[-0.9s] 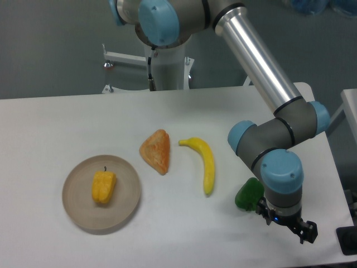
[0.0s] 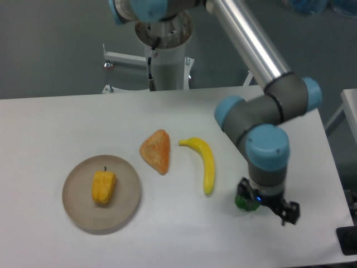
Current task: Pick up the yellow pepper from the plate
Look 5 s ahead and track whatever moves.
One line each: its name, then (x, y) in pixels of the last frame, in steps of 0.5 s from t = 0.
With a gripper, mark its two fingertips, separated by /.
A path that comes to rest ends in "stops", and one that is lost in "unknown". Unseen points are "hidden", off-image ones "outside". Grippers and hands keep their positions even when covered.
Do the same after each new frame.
yellow bell pepper: (104, 187) (104, 187) (104, 187) (104, 187) (104, 187) (104, 187) (104, 187) (105, 187) (110, 187) (144, 185) (188, 187)
gripper: (288, 224)/(256, 207) (225, 185)/(190, 174) (157, 168)/(122, 161) (129, 173)/(97, 166) (124, 178)/(93, 171) (122, 181)/(93, 174) (121, 181)/(92, 174) (116, 181)/(97, 176) (114, 181)/(97, 176) (153, 177)/(136, 172) (205, 179)/(188, 173)

